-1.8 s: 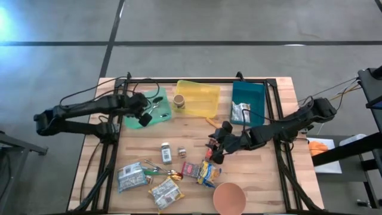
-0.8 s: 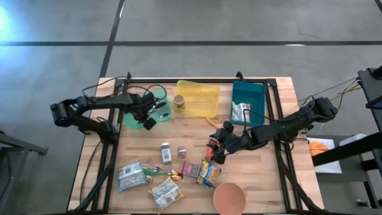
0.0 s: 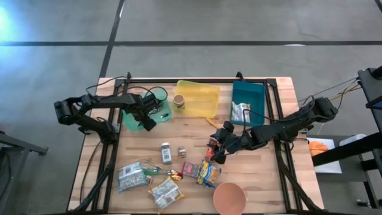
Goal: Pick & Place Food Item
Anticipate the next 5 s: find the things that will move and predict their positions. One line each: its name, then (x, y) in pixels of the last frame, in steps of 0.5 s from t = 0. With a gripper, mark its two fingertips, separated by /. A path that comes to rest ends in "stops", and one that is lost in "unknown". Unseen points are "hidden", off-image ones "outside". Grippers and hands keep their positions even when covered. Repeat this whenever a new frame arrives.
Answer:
wooden-handled spoon: (219, 128) (219, 128) (219, 128) (219, 128) (219, 128) (219, 128) (219, 128) (219, 129) hidden hidden (202, 133)
robot's left gripper: (143, 120)/(146, 122) (145, 114)/(150, 119) (147, 109)/(152, 113) (160, 108)/(163, 113) (166, 103)/(169, 109) (166, 103)/(169, 108) (166, 103)/(169, 109) (166, 105)/(170, 110) (171, 121)/(172, 125) (179, 130)/(180, 135) (187, 136)/(188, 140)
robot's right gripper: (208, 145)/(210, 138) (208, 145)/(211, 138) (210, 139)/(215, 132) (217, 131)/(221, 125) (219, 130)/(221, 127) (220, 131)/(222, 128) (220, 131)/(220, 130) (219, 133)/(219, 132) (206, 138)/(206, 137) (202, 135)/(202, 135) (201, 135)/(201, 134)

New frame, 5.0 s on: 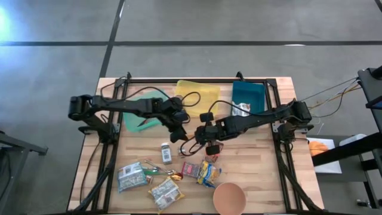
wooden-handled spoon: (202, 133) (201, 133) (199, 133) (190, 128) (181, 124) (165, 115) (152, 108) (152, 110) (152, 113) stops
robot's left gripper: (187, 136)/(188, 140) (187, 138)/(187, 139) (186, 138)/(186, 139) (183, 134)/(183, 135) (170, 124)/(170, 125) (156, 113)/(156, 114) (141, 114)/(142, 114) (142, 116)/(143, 116) (143, 121)/(143, 121) stops
robot's right gripper: (201, 135)/(201, 134) (200, 135)/(200, 135) (200, 137)/(199, 133) (199, 138)/(199, 131) (191, 129)/(193, 121) (197, 131)/(200, 124) (201, 135)/(204, 128) (203, 137)/(206, 130) stops

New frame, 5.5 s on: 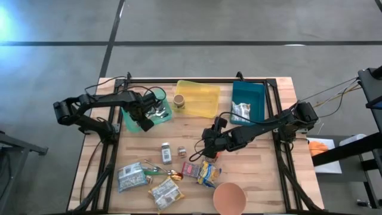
robot's left gripper: (140, 121)/(142, 123) (140, 121)/(142, 123) (145, 116)/(148, 118) (160, 116)/(162, 118) (162, 113)/(167, 119) stops
robot's right gripper: (204, 137)/(207, 130) (204, 137)/(207, 130) (205, 141)/(207, 134) (208, 147)/(207, 140) (219, 148)/(217, 141) (222, 153)/(219, 146) (220, 154)/(217, 147) (218, 150)/(217, 147) (218, 147)/(219, 145) (210, 150)/(217, 148) (211, 151)/(218, 149)

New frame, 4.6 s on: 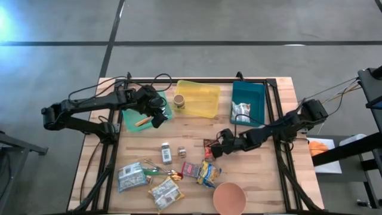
red-orange snack packet: (210, 150) (210, 150) (209, 149) (208, 149) (206, 147) (201, 141) (196, 134) (193, 127) (193, 125) (192, 125) (192, 119)
robot's left gripper: (163, 112)/(167, 119) (163, 112)/(167, 119) (163, 112)/(167, 119) (163, 112)/(167, 119) (163, 112)/(167, 119) (167, 114)/(170, 121) (173, 115)/(175, 122) (182, 116)/(185, 123) (186, 120)/(188, 126) (187, 122)/(187, 122) (185, 116)/(185, 116)
robot's right gripper: (211, 150)/(218, 148) (211, 151)/(219, 149) (208, 149)/(216, 149) (207, 150)/(213, 149) (210, 149)/(211, 149) (207, 146)/(207, 146) (200, 136)/(200, 136) (196, 127)/(196, 127) (194, 125)/(194, 124) (194, 125)/(194, 124) (191, 128)/(195, 119)

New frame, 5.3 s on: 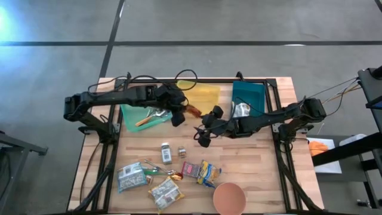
red-orange snack packet: (192, 110) (188, 96) (186, 90) (184, 91) (183, 93) stops
robot's left gripper: (186, 109)/(186, 109) (183, 92)/(183, 92) (183, 84)/(183, 84) (179, 89)/(179, 89) (178, 93)/(178, 93) (178, 93)/(178, 93) (178, 92)/(179, 94) (177, 89)/(179, 95) (175, 82)/(177, 89) (170, 74)/(174, 81) (166, 91)/(170, 97)
robot's right gripper: (194, 128)/(199, 118) (201, 134)/(206, 125) (204, 140)/(209, 130) (205, 142)/(211, 133) (205, 143)/(211, 133) (206, 143)/(212, 133) (206, 143)/(212, 133) (207, 143)/(212, 133) (207, 143)/(212, 133) (207, 144)/(212, 135) (208, 148)/(212, 138)

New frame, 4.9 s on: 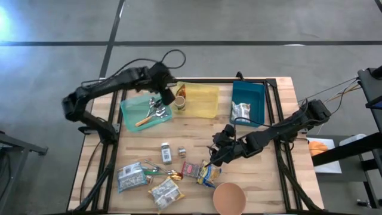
robot's left gripper: (166, 85)/(171, 91) (173, 108)/(176, 115) (174, 114)/(177, 120) (173, 117)/(176, 123) (172, 121)/(175, 127) (169, 120)/(171, 128) (169, 120)/(171, 127) (167, 121)/(169, 128) (166, 122)/(168, 129) stops
robot's right gripper: (207, 147)/(212, 137) (209, 167)/(208, 155) (209, 188)/(204, 177) (200, 189)/(196, 178) (201, 190)/(198, 179) (202, 189)/(199, 178) (201, 188)/(199, 177) (201, 188)/(199, 177) (203, 188)/(201, 176) (200, 185)/(201, 173) (198, 189)/(200, 177)

